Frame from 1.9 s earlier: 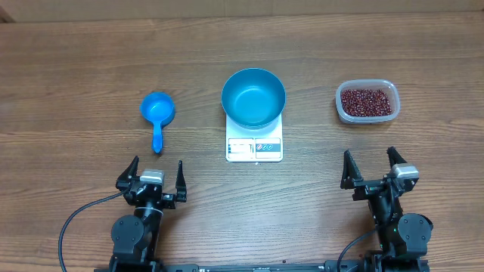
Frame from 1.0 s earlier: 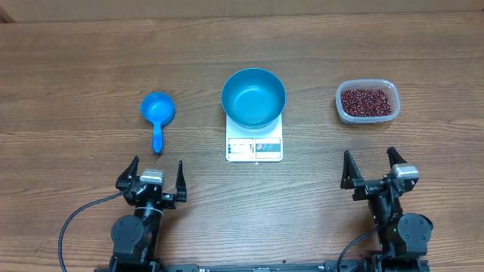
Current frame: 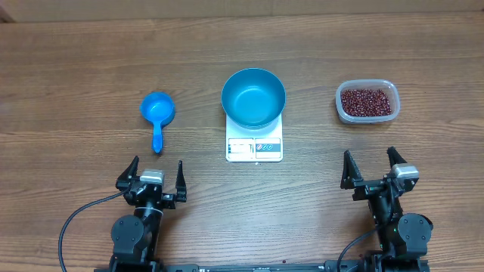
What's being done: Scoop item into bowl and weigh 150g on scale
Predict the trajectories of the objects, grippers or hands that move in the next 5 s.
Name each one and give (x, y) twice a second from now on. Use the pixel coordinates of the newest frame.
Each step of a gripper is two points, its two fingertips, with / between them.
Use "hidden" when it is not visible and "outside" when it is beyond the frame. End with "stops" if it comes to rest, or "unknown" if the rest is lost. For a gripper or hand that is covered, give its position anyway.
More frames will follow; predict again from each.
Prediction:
robot's left gripper: (139, 158)/(180, 163) (139, 158)/(180, 163) (129, 163)/(173, 167) (136, 139)/(181, 143) (181, 102)/(185, 102) (165, 109)/(166, 108) (152, 130)/(173, 126) (135, 127)/(169, 118) (147, 125)/(172, 119) (152, 126)/(174, 122) (152, 127)/(171, 124)

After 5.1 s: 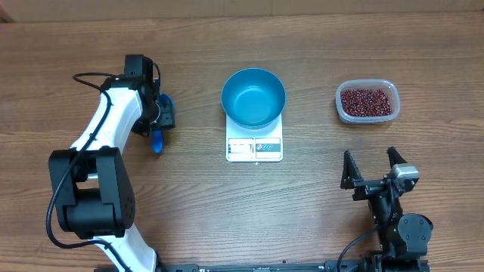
blue measuring scoop: (157, 116) (157, 116) (159, 115) (159, 114) (160, 114) (160, 113) (158, 102) (162, 76) (177, 90) (191, 98) (203, 99)
robot's left gripper: (153, 127)/(171, 124) (156, 130)/(172, 127) (157, 129)/(171, 127) (159, 129)/(169, 128) (161, 129)/(169, 128) (161, 129)/(169, 128) (159, 119)/(163, 118) (174, 96)/(177, 93) (189, 117)/(192, 112) (197, 116)/(199, 111) (201, 113)/(202, 109)
robot's right gripper: (349, 152)/(388, 149) (349, 152)/(389, 149) (349, 152)/(389, 149) (349, 152)/(389, 149) (349, 152)/(388, 149) (349, 152)/(388, 149) (349, 152)/(388, 149) (349, 152)/(389, 149) (348, 152)/(388, 148) (329, 162)/(359, 152) (337, 128)/(365, 129)

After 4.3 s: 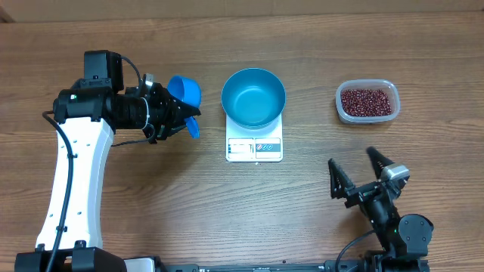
blue measuring scoop: (187, 98) (198, 98) (210, 99) (220, 98) (221, 96) (220, 96) (220, 97) (235, 105) (314, 66) (368, 75) (379, 85)
robot's left gripper: (196, 116)/(198, 112) (197, 115)/(199, 111) (214, 111)/(215, 107) (229, 116)/(231, 111) (233, 111)/(235, 106) (232, 111)/(234, 106) (232, 112)/(234, 106) (215, 122)/(232, 87) (203, 106)/(232, 86) (198, 107)/(231, 94) (191, 112)/(226, 100)
robot's right gripper: (332, 160)/(368, 148) (337, 150)/(364, 149) (324, 109)/(331, 110) (253, 114)/(271, 117) (225, 114)/(242, 119) (229, 113)/(237, 115) (231, 113)/(232, 113) (243, 114)/(243, 114) (325, 73)/(325, 73) (380, 73)/(380, 73) (385, 85)/(385, 85)

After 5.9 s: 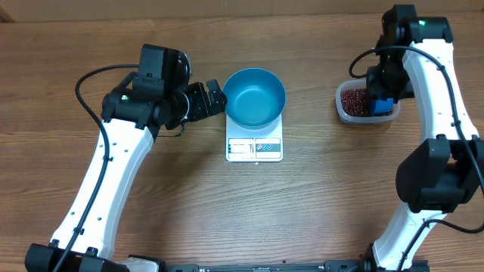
blue measuring scoop: (383, 99) (381, 97) (381, 97) (381, 97) (381, 97) (380, 99) (382, 99) (384, 99) (389, 90) (389, 93) (385, 99)
robot's right gripper: (374, 99)/(396, 97) (399, 72)/(431, 78) (365, 92)/(403, 99) (363, 94)/(392, 95) (381, 90)/(399, 92) (373, 97)/(383, 97) (375, 95)/(380, 95) (382, 93)/(382, 93) (385, 79)/(385, 79) (385, 87)/(385, 87) (376, 95)/(376, 95)

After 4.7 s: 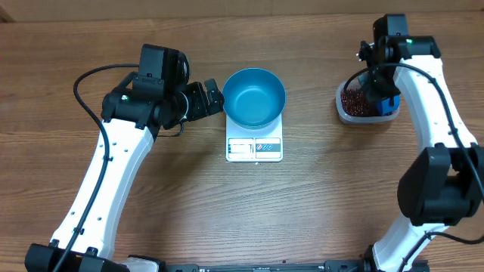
blue measuring scoop: (387, 99) (385, 99) (384, 99) (380, 99) (377, 100) (375, 100) (378, 100) (375, 100) (373, 99) (371, 99) (368, 100)
robot's left gripper: (188, 111)/(223, 99) (188, 111)/(223, 99) (188, 111)/(223, 99) (188, 111)/(223, 99) (188, 111)/(223, 99) (188, 111)/(223, 99) (188, 111)/(223, 99) (188, 111)/(223, 99) (188, 111)/(223, 99) (189, 106)/(223, 94) (185, 123)/(221, 115)
robot's right gripper: (380, 93)/(380, 93) (375, 95)/(375, 95) (373, 96)/(373, 96) (369, 96)/(369, 96) (364, 99)/(364, 99) (363, 98)/(363, 98) (373, 96)/(373, 96) (368, 97)/(368, 97) (365, 97)/(365, 97) (365, 97)/(365, 97) (372, 100)/(372, 100)

